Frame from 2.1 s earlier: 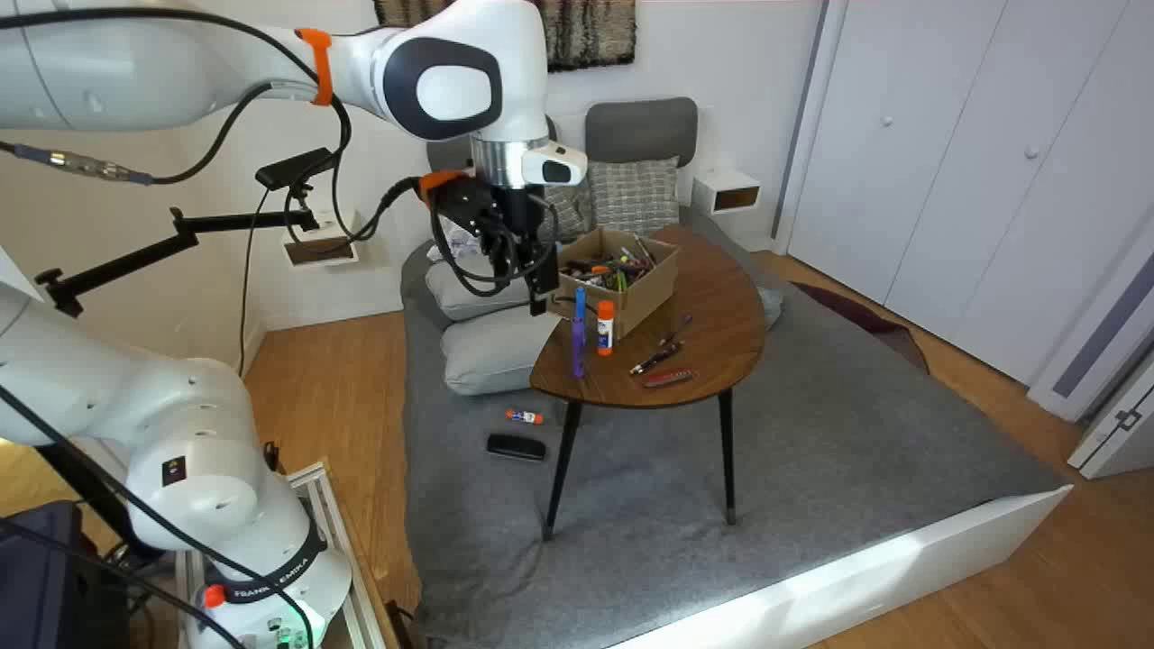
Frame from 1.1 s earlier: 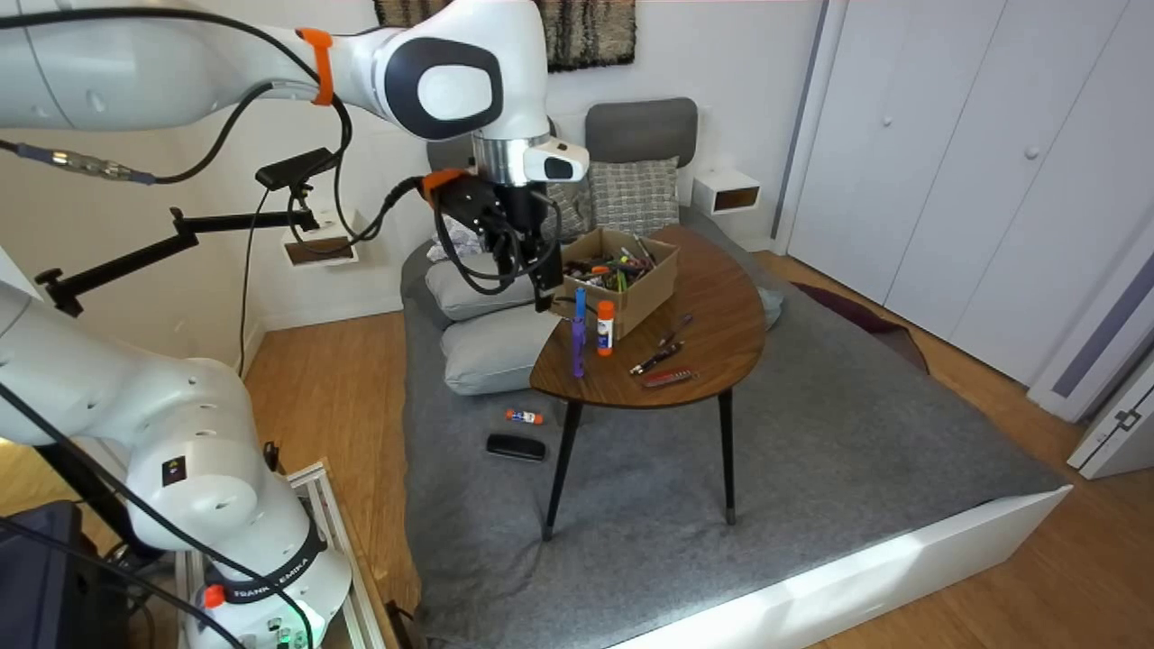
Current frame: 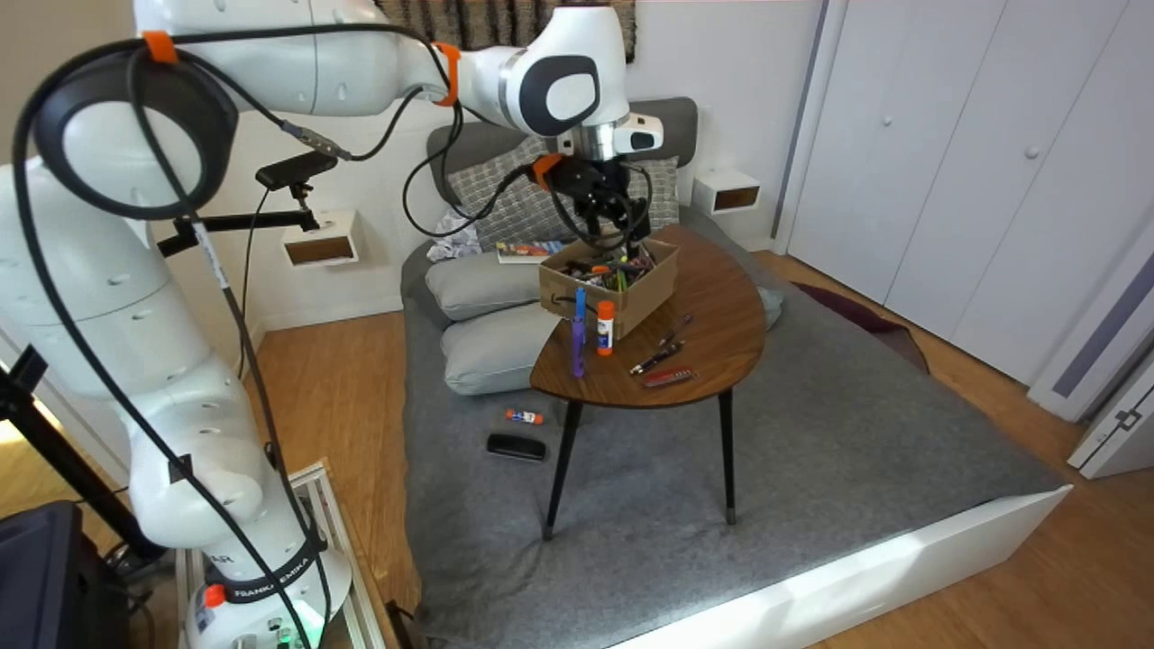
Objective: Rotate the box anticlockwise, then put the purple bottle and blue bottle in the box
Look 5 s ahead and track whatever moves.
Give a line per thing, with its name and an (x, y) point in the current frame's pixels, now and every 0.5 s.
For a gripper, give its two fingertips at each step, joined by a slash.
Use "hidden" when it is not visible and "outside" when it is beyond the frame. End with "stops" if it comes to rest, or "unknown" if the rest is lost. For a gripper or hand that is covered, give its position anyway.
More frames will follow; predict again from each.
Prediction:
cardboard box: (609, 281) (609, 281) (609, 281) (609, 281) (609, 281) (610, 281) (611, 281) (622, 277) (632, 273) (643, 268) (651, 267)
gripper: (634, 257)/(599, 242) (650, 269)/(619, 252) (654, 273)/(625, 255) (657, 278)/(625, 262) (667, 283)/(636, 270) (654, 289)/(641, 283) (653, 289)/(650, 288) (664, 283)/(661, 281) stops

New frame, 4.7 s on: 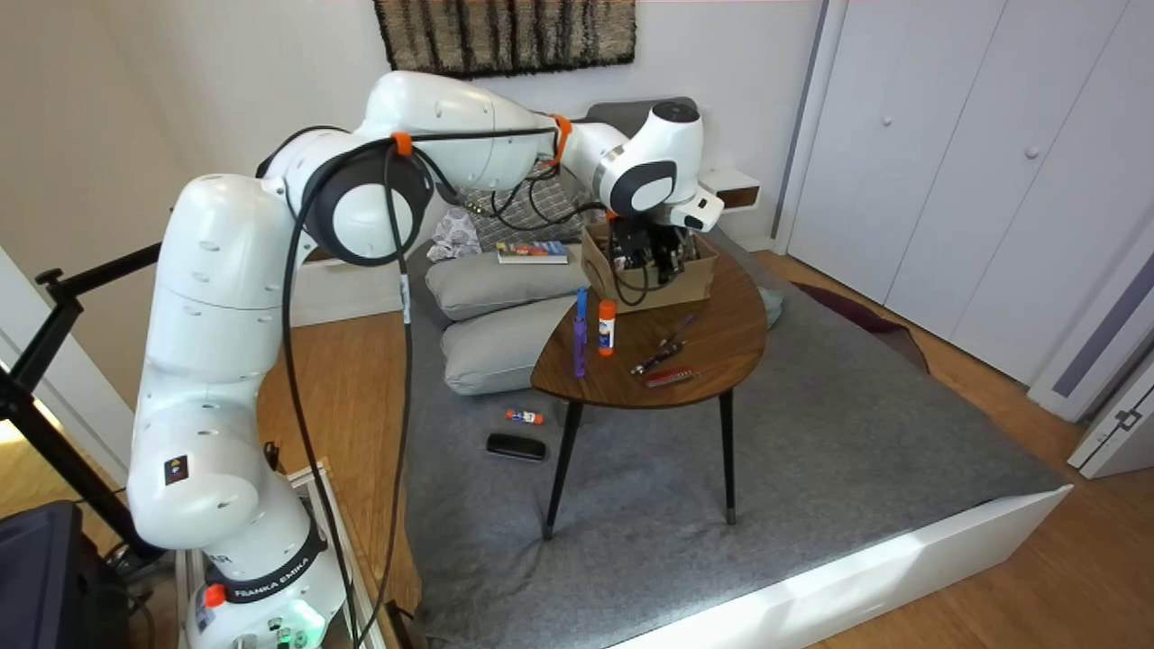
cardboard box: (647, 267) (653, 267) (653, 270) (653, 272) (654, 274) (653, 281) (650, 288) (647, 293) stops
blue pen: (674, 332) (674, 332) (674, 332) (678, 332) (680, 332) (681, 333) (683, 340) (683, 346) (685, 352) stops
gripper: (664, 283)/(663, 281) (657, 283)/(656, 281) (655, 286)/(654, 284) (655, 291)/(654, 288) (654, 293)/(654, 290) (648, 300)/(648, 298) (642, 307)/(642, 305) (637, 312)/(638, 310) stops

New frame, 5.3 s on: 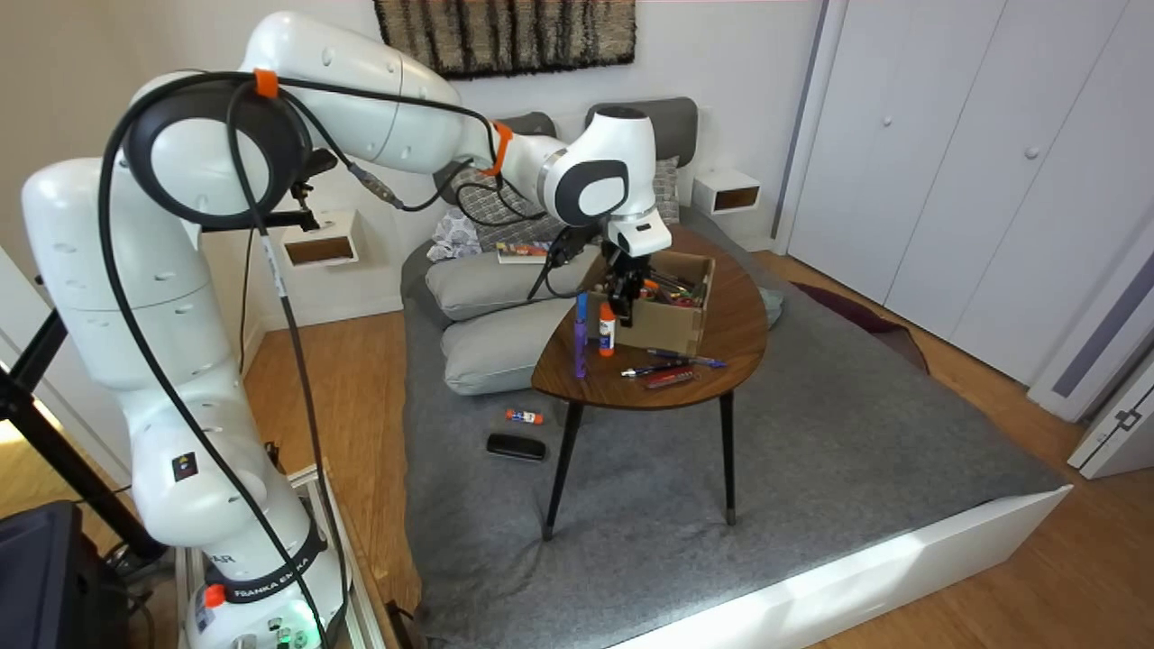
purple bottle: (581, 350) (581, 350) (581, 350) (581, 350) (581, 350) (581, 350) (581, 350) (579, 347) (564, 329) (554, 289) (576, 255)
gripper: (628, 326)/(634, 315) (627, 321)/(640, 295) (623, 298)/(631, 266) (599, 289)/(596, 258) (576, 301)/(565, 272) (579, 327)/(568, 297) (589, 341)/(578, 315) (588, 345)/(583, 332) (579, 331)/(576, 325) (562, 293)/(560, 284) (586, 257)/(586, 246)

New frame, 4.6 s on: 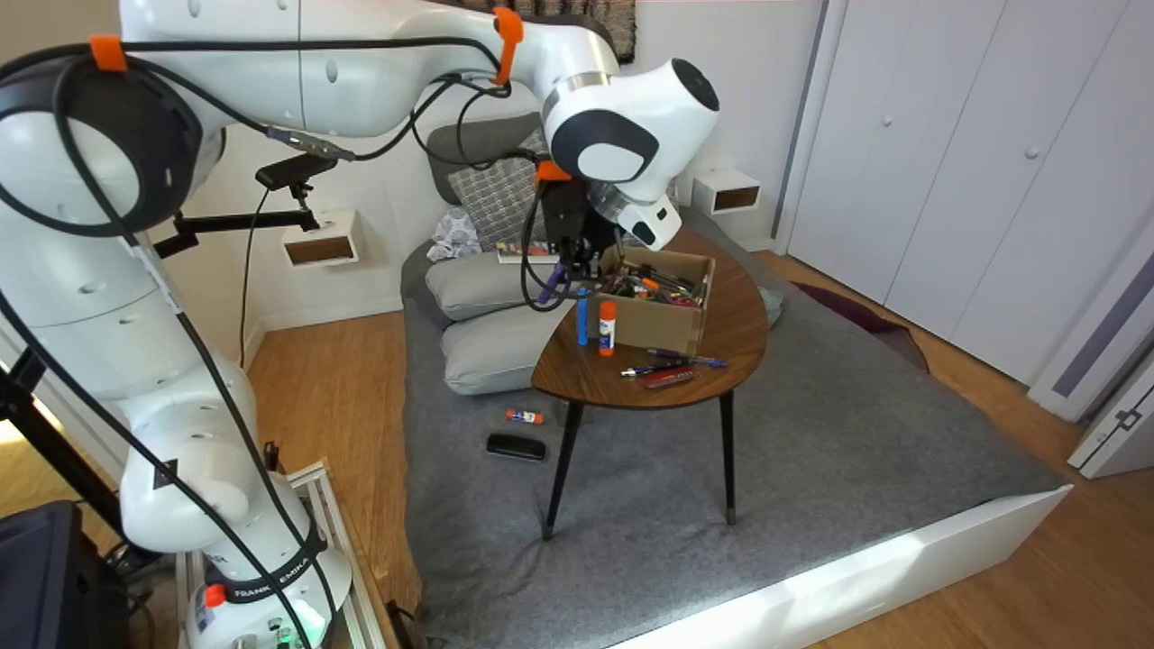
purple bottle: (554, 279) (582, 249) (612, 251) (637, 267) (653, 285) stops
gripper: (563, 286)/(561, 276) (594, 253)/(595, 242) (622, 254)/(623, 244) (634, 262)/(637, 242) (628, 274)/(627, 234) (614, 276)/(603, 242) (605, 282)/(582, 254) (608, 297)/(577, 271) (594, 301)/(568, 283) (588, 305)/(574, 296) (592, 303)/(583, 298)

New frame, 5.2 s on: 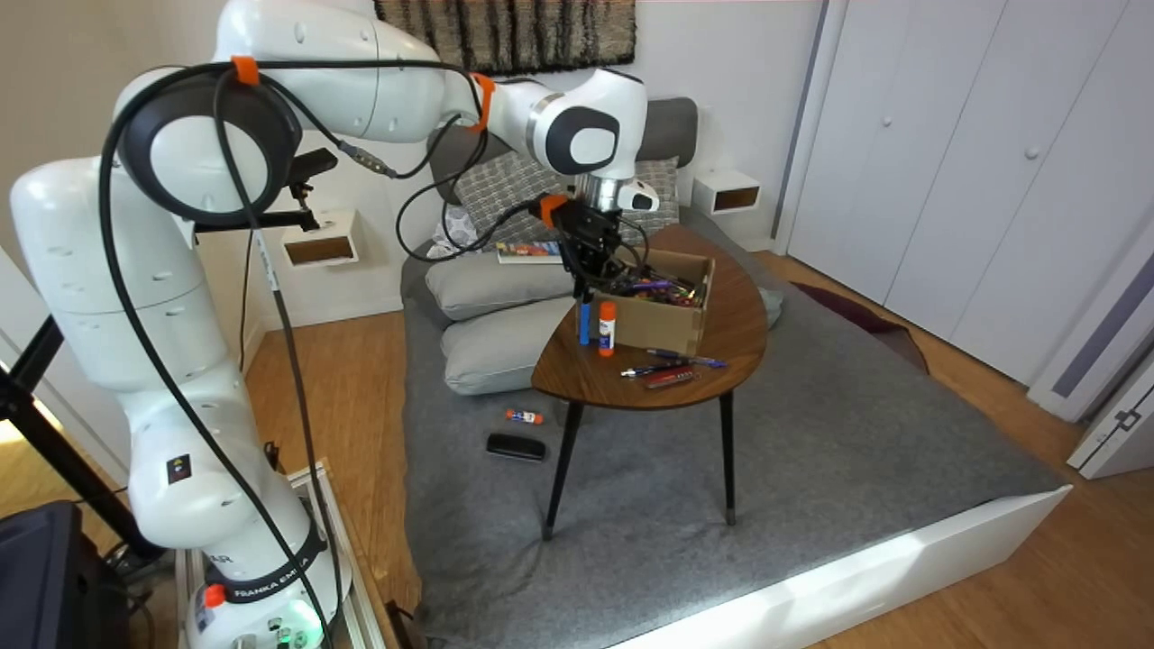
blue bottle: (584, 317) (547, 302) (556, 279) (584, 231) hidden hidden hidden (624, 281) stops
gripper: (588, 303)/(581, 299) (553, 287)/(546, 282) (563, 272)/(559, 263) (591, 233)/(589, 222) (634, 222)/(634, 212) (631, 242)/(633, 232) (628, 263)/(632, 242) (620, 262)/(616, 221) (586, 243)/(566, 212) (563, 261)/(535, 247) (554, 276)/(526, 265)

